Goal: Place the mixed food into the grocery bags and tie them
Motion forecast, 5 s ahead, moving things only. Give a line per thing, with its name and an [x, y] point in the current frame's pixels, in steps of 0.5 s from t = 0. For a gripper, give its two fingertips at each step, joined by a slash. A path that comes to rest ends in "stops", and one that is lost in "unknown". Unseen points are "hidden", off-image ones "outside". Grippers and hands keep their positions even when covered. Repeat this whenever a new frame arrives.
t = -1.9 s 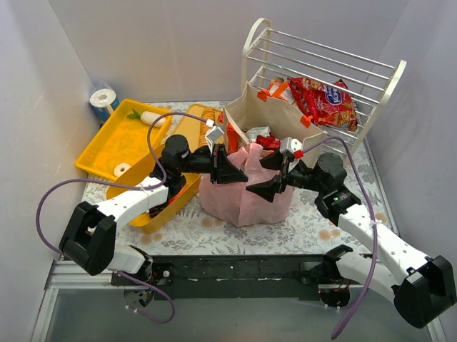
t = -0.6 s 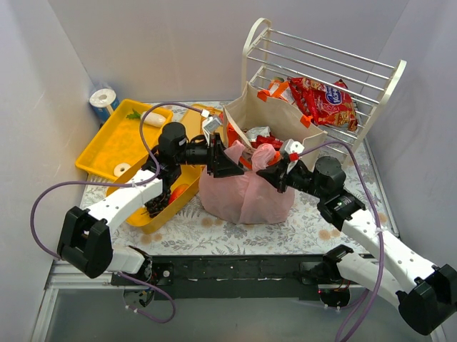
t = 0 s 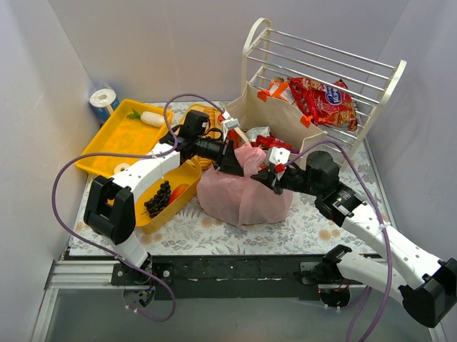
pink plastic bag: [244, 190] [244, 193] [244, 192] [244, 194] [244, 195] [244, 197] stops
robot's left gripper: [245, 174]/[245, 175] [236, 180]/[242, 184] [230, 171]/[239, 182] [238, 168]/[244, 175] [243, 178]/[244, 181] [241, 183]/[242, 184] [242, 184]/[242, 184] [242, 185]/[242, 186] [242, 185]/[242, 185] [243, 184]/[243, 185] [243, 179]/[243, 180]
robot's right gripper: [250, 175]/[250, 175] [247, 179]/[247, 179] [246, 180]/[246, 180] [242, 184]/[242, 184] [242, 183]/[242, 183] [249, 181]/[254, 168] [250, 169]/[258, 153] [246, 166]/[250, 152] [248, 162]/[248, 162] [256, 163]/[256, 163] [242, 184]/[242, 184]

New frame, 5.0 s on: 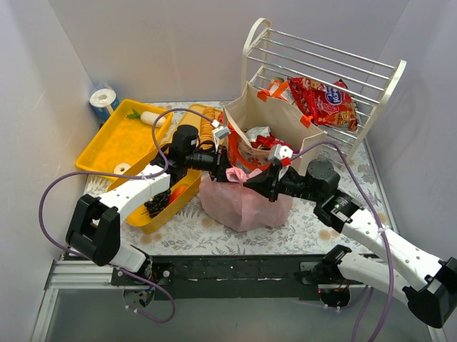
robot's left gripper: [243, 180]/[243, 180] [242, 181]/[243, 181] [232, 175]/[239, 180] [224, 167]/[231, 174] [232, 175]/[238, 180] [233, 178]/[236, 180] [236, 173]/[236, 174] [234, 175]/[235, 175] [231, 172]/[238, 178] [234, 158]/[245, 174] [236, 178]/[243, 186]
robot's right gripper: [243, 182]/[243, 182] [239, 187]/[239, 187] [241, 187]/[241, 187] [241, 187]/[241, 187] [241, 187]/[241, 187] [241, 187]/[241, 187] [238, 191]/[238, 191] stops

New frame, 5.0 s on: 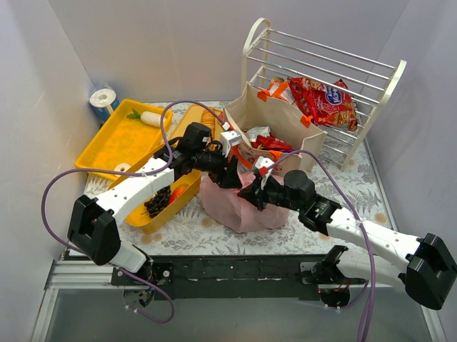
pink plastic bag: [243, 201] [244, 201] [243, 202] [242, 203] [241, 204] [241, 204] [241, 204] [241, 205] [241, 206] [239, 205] [240, 212]
robot's left gripper: [236, 179]/[242, 186] [237, 186]/[238, 187] [238, 189]/[239, 190] [238, 189]/[238, 190] [236, 181]/[236, 182] [243, 178]/[243, 179] [244, 175]/[245, 176] [228, 177]/[229, 178] [227, 180]/[228, 181] [226, 176]/[227, 178] [230, 176]/[231, 177]
robot's right gripper: [237, 193]/[237, 193] [239, 190]/[248, 175] [236, 195]/[240, 182] [233, 193]/[234, 189] [234, 182]/[234, 182] [246, 177]/[246, 177] [250, 174]/[250, 174] [254, 182]/[266, 174] [242, 171]/[245, 167] [228, 185]/[228, 179] [235, 197]/[235, 190]

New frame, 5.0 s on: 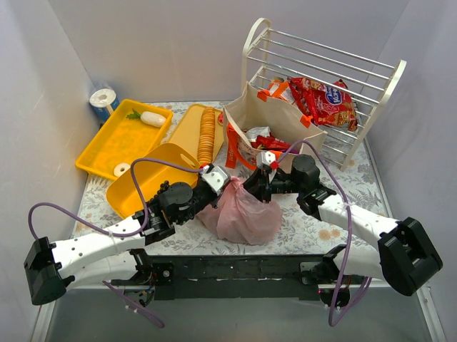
pink plastic bag: [240, 212] [240, 215] [239, 215] [237, 216] [237, 215] [244, 216] [247, 215] [248, 216] [249, 216] stops
robot's left gripper: [230, 177]/[231, 178] [227, 184]/[228, 185] [230, 185]/[231, 186] [230, 186]/[231, 187] [232, 189]/[233, 189] [240, 183]/[241, 184] [234, 181]/[235, 182] [236, 183]/[237, 184] [242, 185]/[243, 185] [242, 179]/[243, 180] [236, 181]/[237, 182]
robot's right gripper: [235, 197]/[235, 190] [237, 191]/[241, 181] [235, 198]/[250, 180] [232, 203]/[252, 189] [253, 193]/[254, 193] [257, 197]/[257, 197] [245, 202]/[262, 189] [239, 188]/[248, 181] [248, 180]/[248, 180] [248, 185]/[257, 179] [253, 168]/[257, 164]

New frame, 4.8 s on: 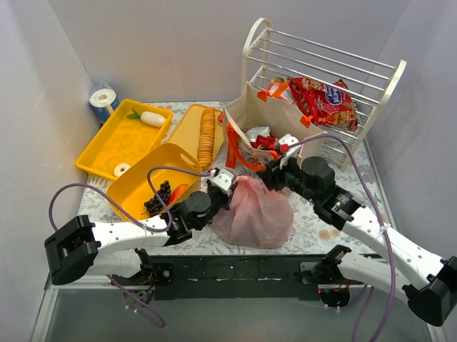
robot's left gripper: [237, 181]/[238, 182] [237, 181]/[238, 182] [236, 182]/[237, 183] [234, 185]/[235, 186] [238, 188]/[239, 188] [240, 188]/[241, 189] [240, 190]/[241, 191] [238, 192]/[239, 192] [239, 192]/[240, 193] [242, 191]/[243, 192] [244, 190]/[245, 191]
robot's right gripper: [256, 171]/[264, 165] [245, 181]/[248, 176] [243, 197]/[245, 187] [243, 199]/[245, 190] [244, 199]/[245, 192] [241, 200]/[243, 195] [240, 200]/[240, 198] [250, 201]/[252, 197] [250, 196]/[258, 184] [247, 207]/[260, 196] [246, 204]/[263, 194]

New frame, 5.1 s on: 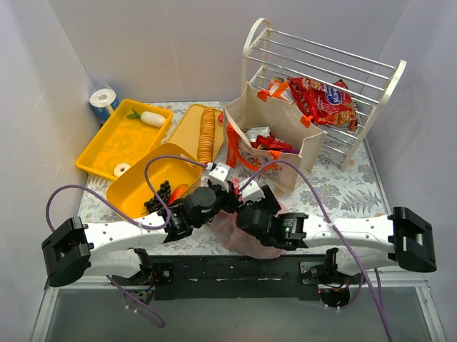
pink plastic bag: [248, 222] [251, 218] [255, 218] [258, 220] [259, 223] [260, 224] [260, 224] [259, 224] [260, 223] stops
robot's left gripper: [242, 190]/[244, 191] [248, 192]/[249, 193] [252, 193]/[253, 194] [251, 191]/[252, 192] [248, 196]/[249, 197] [247, 199]/[248, 200] [247, 198]/[247, 199] [247, 198]/[247, 199] [246, 196]/[249, 200] [248, 188]/[258, 200] [255, 188]/[260, 195]
robot's right gripper: [247, 203]/[265, 194] [268, 194]/[273, 193] [268, 195]/[268, 195] [267, 199]/[267, 199] [256, 204]/[268, 195] [244, 202]/[256, 189] [246, 203]/[255, 192] [249, 202]/[256, 192] [254, 194]/[254, 194] [260, 191]/[260, 191] [260, 192]/[260, 192]

